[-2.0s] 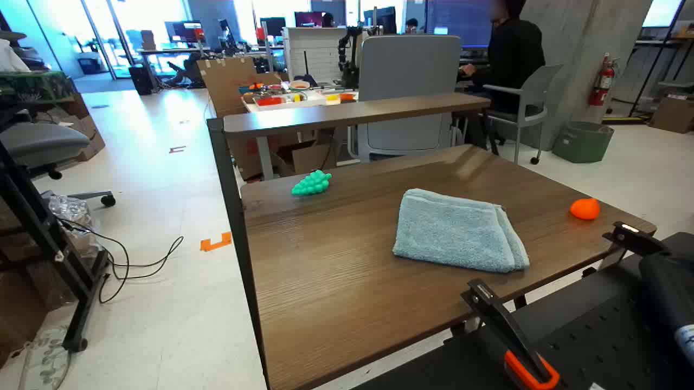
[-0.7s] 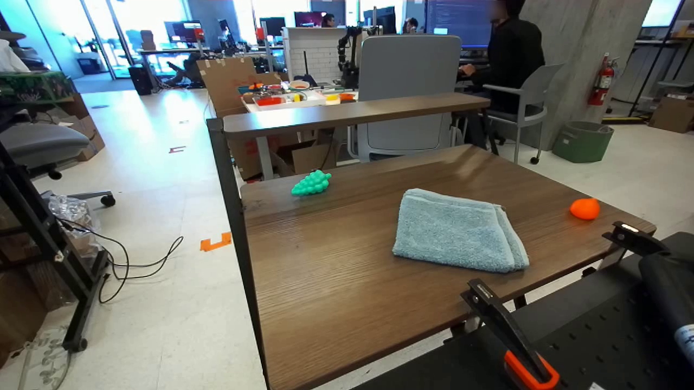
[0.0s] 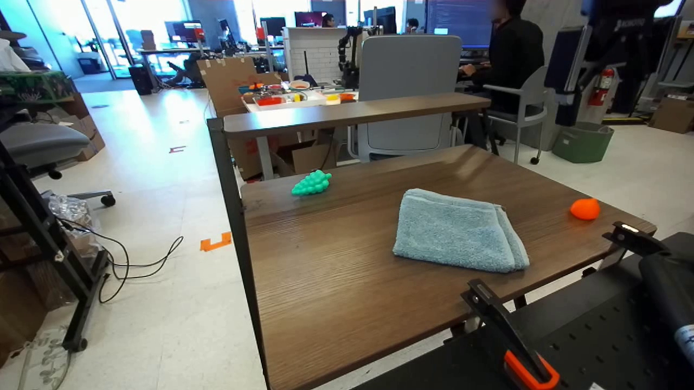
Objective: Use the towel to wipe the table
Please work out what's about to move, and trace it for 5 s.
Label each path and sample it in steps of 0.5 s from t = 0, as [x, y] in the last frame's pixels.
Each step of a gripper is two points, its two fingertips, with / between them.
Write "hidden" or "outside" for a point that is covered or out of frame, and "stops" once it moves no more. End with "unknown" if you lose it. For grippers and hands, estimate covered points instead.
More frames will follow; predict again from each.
light blue towel: [457, 231] [457, 231] [457, 231] [457, 231] [457, 231] [455, 232] [446, 238] [434, 246] [393, 274] [363, 248] [385, 221]
gripper: [620, 113]/[569, 125] [632, 121]/[582, 133] [582, 163]/[528, 175] [502, 184]/[448, 192] [501, 199]/[448, 207] [483, 214]/[431, 218] [465, 247]/[414, 254] [456, 254]/[405, 262] [413, 287]/[356, 303] [382, 262]/[326, 267] [400, 227]/[351, 222]

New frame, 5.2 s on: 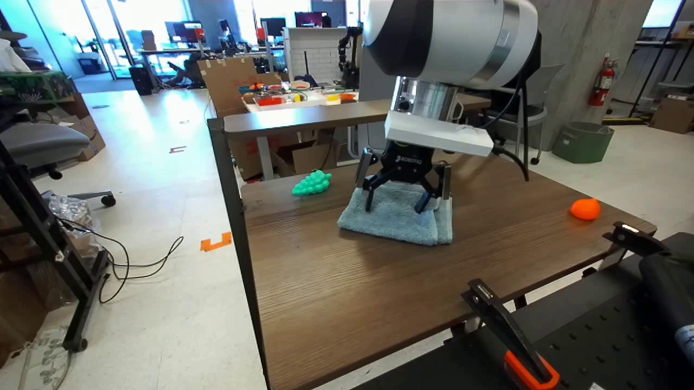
light blue towel: [399, 211] [416, 214] [416, 249] [422, 265] [446, 246] [471, 234] [497, 236] [507, 233] [511, 228] [514, 223] [490, 209]
gripper: [416, 216]/[369, 210] [434, 211]/[389, 204] [436, 268]/[382, 275] [439, 261]/[386, 268] [467, 224]/[421, 226] [491, 260]/[443, 276] [520, 243]/[471, 262] [510, 206]/[461, 215] [510, 208]/[461, 217] [523, 214]/[474, 230] [502, 206]/[454, 213]

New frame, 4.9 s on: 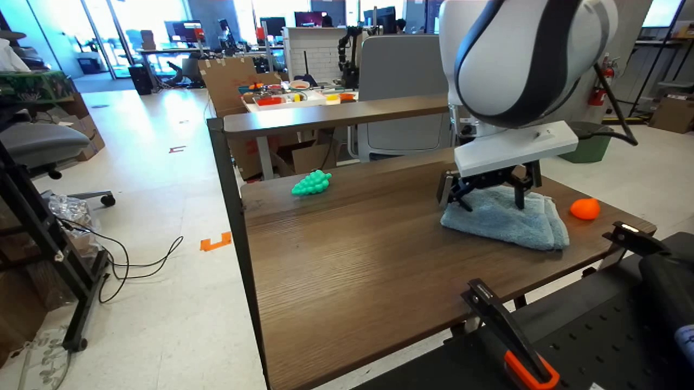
light blue towel: [505, 215] [448, 193] [410, 181] [352, 185] [364, 180] [387, 176] [415, 171] [443, 166] [445, 166] [428, 169] [435, 171]
green toy grapes: [311, 184] [311, 184] [311, 184] [285, 190] stops
gripper: [517, 206]/[468, 217] [462, 200]/[420, 195] [422, 190]/[387, 176] [361, 193]/[331, 170] [372, 188]/[344, 164] [384, 185]/[357, 162] [404, 180]/[375, 160] [463, 158]/[431, 141] [480, 157]/[447, 142] [460, 165]/[425, 154] [489, 167]/[449, 165]

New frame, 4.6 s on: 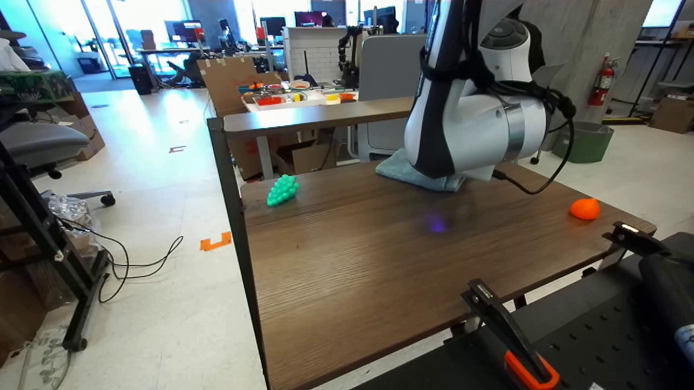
light blue towel: [424, 170] [438, 172] [452, 173] [452, 173] [452, 173] [456, 176] [470, 173] [474, 172] [474, 172] [497, 175] [506, 186]
gripper: [459, 167]/[423, 157] [501, 164]/[459, 163] [519, 157]/[476, 156] [512, 160]/[469, 160] [473, 153]/[433, 154] [464, 185]/[425, 183] [477, 182]/[439, 178] [482, 179]/[444, 175] [481, 179]/[443, 176] [507, 181]/[467, 180] [515, 193]/[473, 192]

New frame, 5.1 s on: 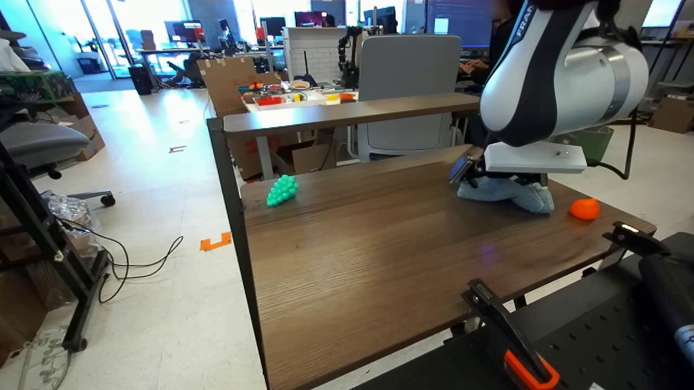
light blue towel: [506, 190] [492, 188] [484, 179] [481, 174] [491, 182] [495, 192] [499, 203] [496, 193] [487, 173] [483, 172] [479, 188]
gripper: [511, 198]/[469, 197] [498, 201]/[456, 197] [486, 185]/[448, 177] [486, 187]/[448, 180] [497, 192]/[457, 189] [501, 191]/[460, 190] [506, 208]/[461, 212] [507, 211]/[462, 214] [499, 172]/[459, 166] [491, 179]/[453, 173] [484, 200]/[443, 198]

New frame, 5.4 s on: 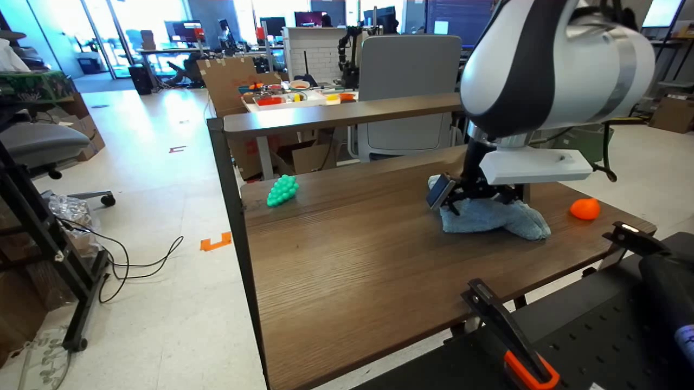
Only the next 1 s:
light blue towel: [486, 209] [468, 203] [454, 194]
gripper: [491, 221]/[448, 226] [469, 209]/[427, 210] [474, 164]/[430, 159]

